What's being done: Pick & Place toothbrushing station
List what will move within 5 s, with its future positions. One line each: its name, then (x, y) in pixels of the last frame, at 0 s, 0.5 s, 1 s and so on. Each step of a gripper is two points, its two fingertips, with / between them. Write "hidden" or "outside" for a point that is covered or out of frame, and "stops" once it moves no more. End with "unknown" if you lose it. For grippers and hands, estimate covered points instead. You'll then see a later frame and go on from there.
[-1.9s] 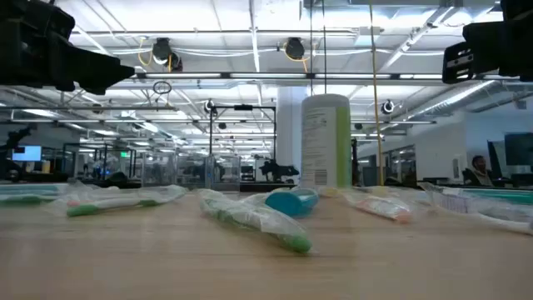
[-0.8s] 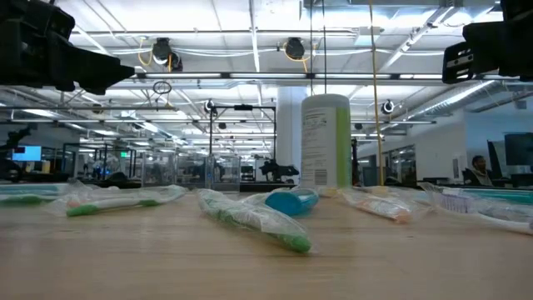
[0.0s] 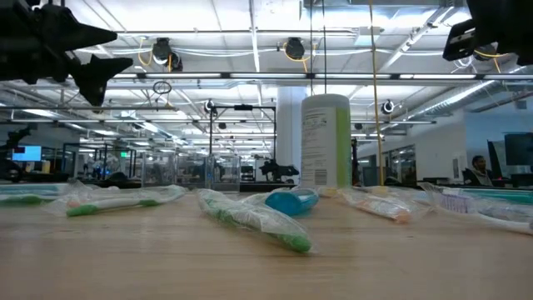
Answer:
wrapped green toothbrush: (127, 201) (127, 201) (127, 201) (127, 201) (127, 201) (135, 200) (124, 203) (108, 204) (101, 188) (107, 144) (113, 101)
robot's left gripper: (133, 61)/(117, 36) (119, 38)/(93, 6) (143, 39)/(127, 7) (158, 79)/(157, 58) (146, 153)/(158, 138) (162, 202)/(181, 193) (156, 208)/(163, 204) (139, 210)/(140, 210) (148, 186)/(148, 186) (146, 171)/(146, 171) (160, 119)/(160, 119)
robot's right gripper: outside/(468, 0) outside (417, 42)/(416, 42) (410, 54)/(410, 54) (408, 61)/(408, 61) stops

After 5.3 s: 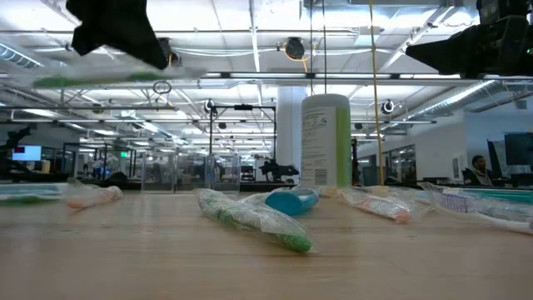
wrapped green toothbrush: (117, 75) (142, 47) (168, 18) (178, 29) (179, 67) (176, 102) (172, 127) (169, 144) (169, 150) (170, 155) (170, 155)
robot's left gripper: (169, 63)/(169, 63) (176, 6)/(176, 6) outside (194, 22)/(194, 22) (192, 62)/(192, 62) (182, 87)/(182, 87) (184, 111)/(184, 111) (179, 120)/(179, 120) (172, 121)/(176, 121) (168, 114)/(182, 115) (183, 87)/(194, 84)

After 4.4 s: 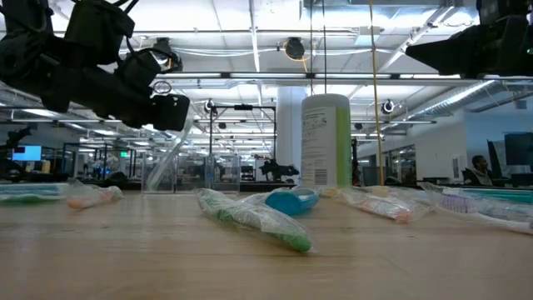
wrapped orange toothbrush: (411, 196) (411, 196) (411, 196) (411, 196) (411, 196) (411, 196) (410, 197) (383, 184) (381, 131) (362, 78) (342, 25)
robot's left gripper: (168, 119)/(181, 120) (179, 91)/(191, 89) (203, 69)/(212, 64) (197, 68)/(204, 61) (196, 70)/(203, 62) (196, 70)/(203, 62) (195, 71)/(203, 63) (194, 73)/(201, 65) (193, 70)/(199, 61) stops
robot's right gripper: (408, 59)/(408, 59) (406, 62)/(405, 63) (402, 74)/(398, 79) (387, 113)/(386, 116) (398, 171)/(400, 169) (406, 201)/(410, 198) (410, 203)/(410, 203) (376, 177)/(376, 177) (346, 110)/(346, 110) (326, 31)/(326, 31) outside

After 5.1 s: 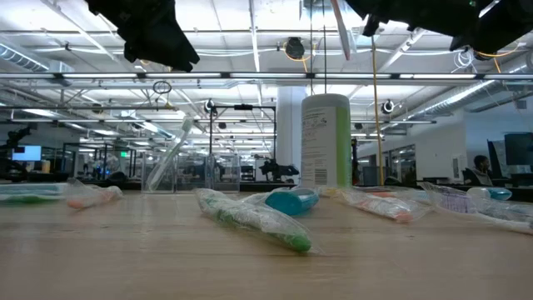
wrapped orange toothbrush: (338, 14) (309, 21) (279, 27) (266, 34) (264, 41) (262, 49) (244, 48) (232, 76) (230, 126) (230, 148) (231, 151)
robot's left gripper: (194, 68)/(200, 60) (215, 34)/(221, 24) outside (247, 7)/outside (259, 19)/(263, 9) (261, 16)/(262, 14) (246, 22)/(246, 22) (229, 50)/(229, 50) (237, 107)/(238, 107) (236, 131)/(237, 131) (227, 131)/(235, 131)
robot's right gripper: outside outside (270, 7)/(270, 7) (259, 14)/(259, 14) (259, 16)/(259, 16) (258, 22)/(258, 23) (259, 38)/(260, 46) (262, 61)/(264, 70) stops

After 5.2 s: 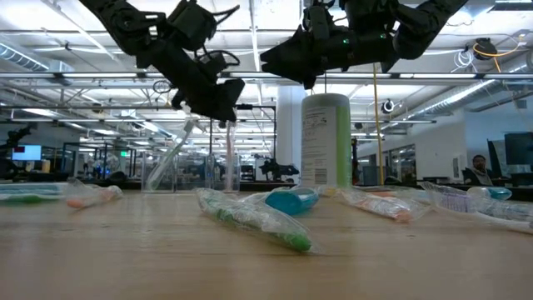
wrapped green toothbrush: (18, 198) (18, 198) (18, 198) (18, 198) (18, 198) (18, 198) (25, 182) (32, 166) (62, 79) (106, 12) (134, 7)
robot's left gripper: (227, 119)/(236, 119) (205, 97)/(211, 96) (160, 104)/(166, 100) (84, 125)/(91, 120) (42, 177)/(50, 176) (42, 203)/(50, 201) (47, 202)/(49, 202) (76, 181)/(77, 180) (119, 75)/(119, 75) outside outside
robot's right gripper: (261, 58)/(263, 67) (265, 74)/(266, 83) (266, 79)/(267, 87) stops

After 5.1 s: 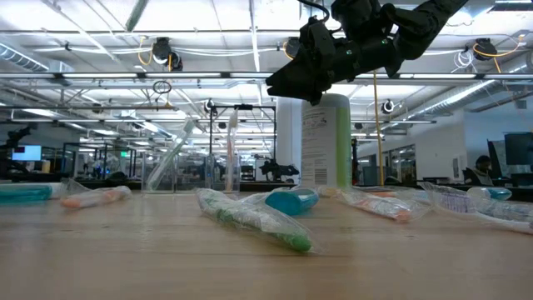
wrapped green toothbrush: (139, 8) (153, 27) (212, 10) (190, 49) (166, 92) (166, 113) (167, 131) (167, 146) (167, 152) stops
robot's left gripper: outside (160, 24)/(161, 24) (216, 2)/(216, 2) (195, 42)/(195, 42) (168, 86)/(168, 85) (174, 104)/(174, 104) (171, 117)/(173, 117) (170, 123)/(177, 123) (175, 89)/(184, 87) (200, 78)/(209, 76) (198, 84)/(207, 82)
robot's right gripper: (267, 82)/(269, 91) (267, 82)/(269, 91) (267, 82)/(269, 91) (271, 92)/(272, 100) (270, 91)/(272, 99) (266, 79)/(267, 88) (266, 80)/(267, 88) (266, 80)/(267, 88) (280, 107)/(281, 115) (352, 134)/(351, 138) outside

